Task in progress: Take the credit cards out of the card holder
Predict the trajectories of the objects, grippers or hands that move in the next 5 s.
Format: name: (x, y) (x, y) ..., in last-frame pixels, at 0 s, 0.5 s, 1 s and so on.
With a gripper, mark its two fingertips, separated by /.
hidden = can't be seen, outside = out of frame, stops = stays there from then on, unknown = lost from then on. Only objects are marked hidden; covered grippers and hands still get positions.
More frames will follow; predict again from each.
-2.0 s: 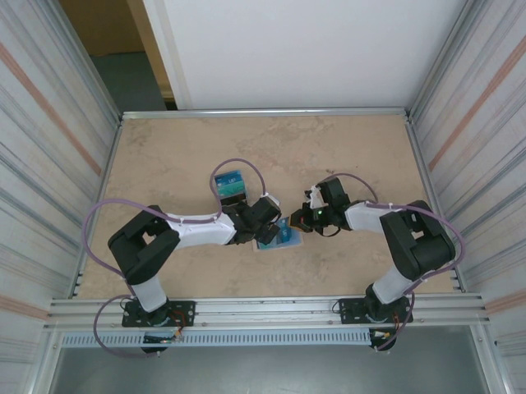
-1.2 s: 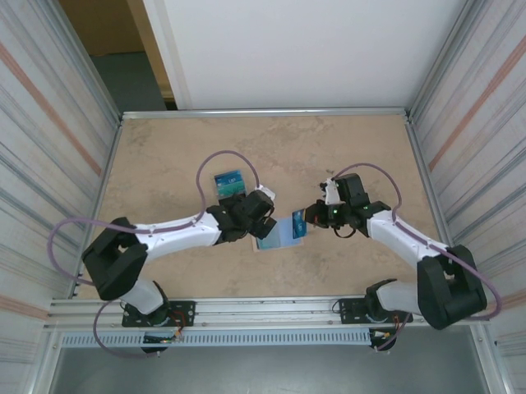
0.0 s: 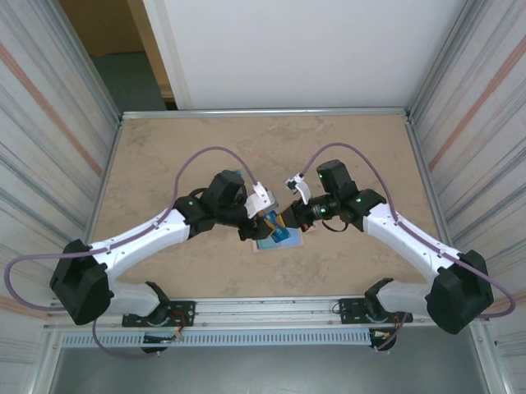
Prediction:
blue credit card: (277, 227) (275, 224) (266, 209) (264, 204) (262, 198) (263, 198) (266, 206) (267, 211) (265, 212) (240, 180) (235, 178)
robot's left gripper: (270, 219)/(274, 228) (272, 224)/(272, 224) (262, 210)/(262, 210) (258, 198)/(258, 198) (258, 197)/(259, 197) (251, 188)/(261, 205) (255, 183)/(266, 208) (264, 200)/(266, 214) (264, 210)/(264, 211) (238, 180)/(239, 181) (229, 172)/(230, 172)
robot's right gripper: (276, 217)/(276, 217) (276, 216)/(279, 212) (283, 207)/(292, 200) (268, 204)/(272, 197) (269, 199)/(269, 199) (271, 204)/(271, 204) (273, 211)/(273, 211) (271, 215)/(271, 215) (270, 218)/(273, 212) (275, 210)/(290, 190) (281, 198)/(301, 183)

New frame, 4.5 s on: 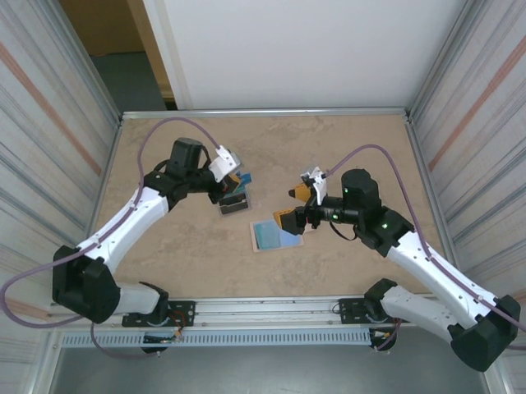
blue credit card: (240, 180) (235, 178) (230, 175) stops
robot's left gripper: (239, 181)/(239, 182) (229, 172)/(230, 172) (228, 173)/(228, 173) (228, 172)/(231, 175) (222, 157)/(231, 171) (214, 166)/(236, 188) (199, 167)/(225, 186) (192, 169)/(220, 184) stops
robot's right gripper: (275, 210)/(290, 190) (281, 199)/(301, 183) (285, 195)/(307, 182) (287, 195)/(309, 182) (291, 190)/(316, 181) (276, 199)/(300, 192) (266, 213)/(283, 207) (264, 223)/(275, 219) (260, 233)/(271, 229) (258, 237)/(270, 233) (265, 234)/(270, 233)

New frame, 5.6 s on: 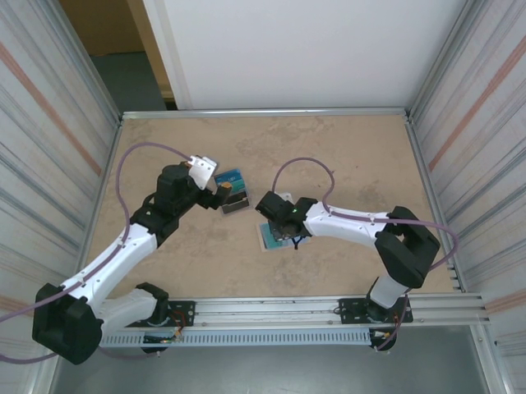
robot's left gripper: (198, 167)/(226, 183) (224, 188)/(249, 207) (231, 214)/(255, 230) (242, 214)/(264, 231) (245, 216)/(268, 233) (244, 217)/(267, 234) (243, 217)/(265, 233) stops
robot's right gripper: (282, 226)/(286, 225) (305, 223)/(314, 223) (289, 213)/(298, 214) (284, 226)/(290, 227) (284, 231)/(288, 231) (280, 233)/(283, 233) (280, 233)/(282, 233) (277, 233)/(279, 233) stops

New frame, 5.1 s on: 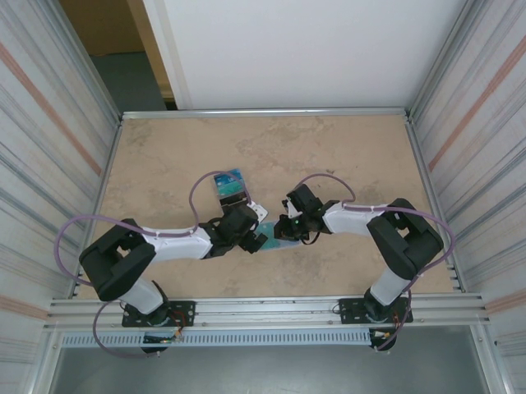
robot's left gripper: (240, 215)/(261, 234) (239, 216)/(261, 234) (237, 216)/(259, 235) (236, 217)/(257, 236) (230, 216)/(254, 233) stops

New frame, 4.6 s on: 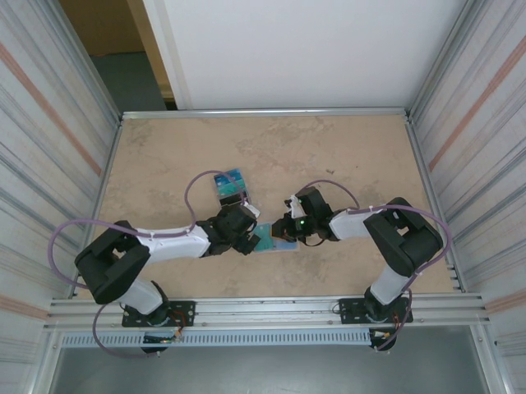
teal credit card: (263, 237) (264, 236) (265, 235) (266, 234) (267, 234) (270, 234) stops
robot's left gripper: (229, 219)/(252, 236) (229, 219)/(252, 236) (230, 219)/(252, 236) (230, 219)/(253, 236) (230, 219)/(253, 236) (230, 219)/(253, 236) (230, 218)/(253, 235) (235, 212)/(257, 230) (242, 212)/(262, 231) stops
robot's right gripper: (269, 232)/(271, 233) (270, 230)/(270, 230) (273, 229)/(274, 229) (272, 227)/(273, 228) (272, 228)/(273, 228) (277, 229)/(277, 229) (281, 231)/(281, 231) (282, 230)/(282, 230) (282, 231)/(282, 231) (283, 229)/(283, 229) (278, 228)/(282, 230)

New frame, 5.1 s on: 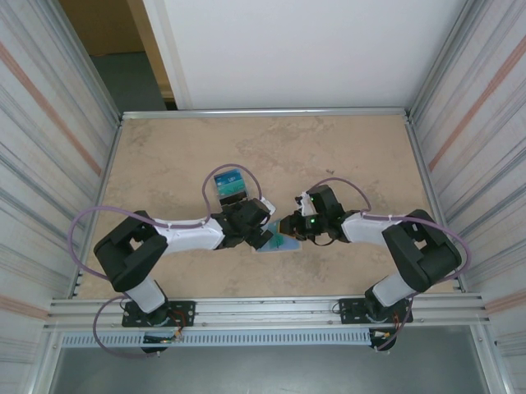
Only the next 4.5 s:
teal credit card: (273, 233) (278, 231) (291, 226) (282, 222) (274, 218) (271, 220) (267, 215) (262, 205) (264, 202) (266, 204)
robot's left gripper: (244, 211)/(265, 231) (244, 212)/(265, 231) (238, 203)/(261, 222) (226, 185)/(252, 202) (254, 191)/(265, 217) (266, 214)/(267, 224) (268, 219)/(268, 219) (256, 208)/(256, 209) (260, 202)/(260, 203) (259, 203)/(263, 212)
robot's right gripper: (277, 228)/(280, 230) (281, 230)/(281, 230) (293, 224)/(293, 224) (290, 209)/(290, 209) (279, 214)/(279, 213) (275, 217)/(276, 217) (273, 216)/(278, 208) (279, 209)/(286, 201) (270, 207)/(271, 200) (269, 207)/(269, 207)

